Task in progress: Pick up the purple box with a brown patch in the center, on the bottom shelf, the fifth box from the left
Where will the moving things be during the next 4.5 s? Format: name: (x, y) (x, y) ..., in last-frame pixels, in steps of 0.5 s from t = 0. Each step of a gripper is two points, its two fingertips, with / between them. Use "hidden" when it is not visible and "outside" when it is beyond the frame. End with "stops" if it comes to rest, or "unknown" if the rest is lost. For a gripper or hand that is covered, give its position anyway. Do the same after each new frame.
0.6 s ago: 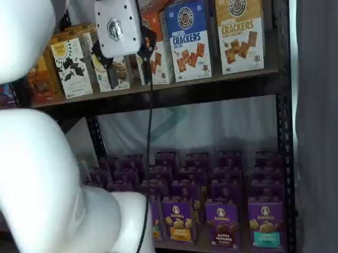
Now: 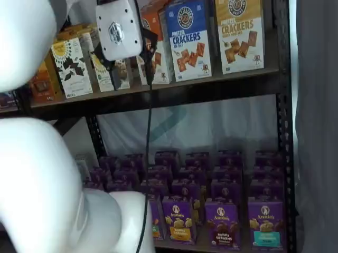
gripper: (118, 83)/(149, 78) (123, 97)/(153, 94) (130, 127)/(159, 126) (142, 155)/(169, 154) (154, 181)/(180, 180) (165, 201)/(190, 201) (172, 214)/(196, 215) (178, 220)/(201, 221) (180, 226)/(202, 227) (181, 223)/(202, 223)

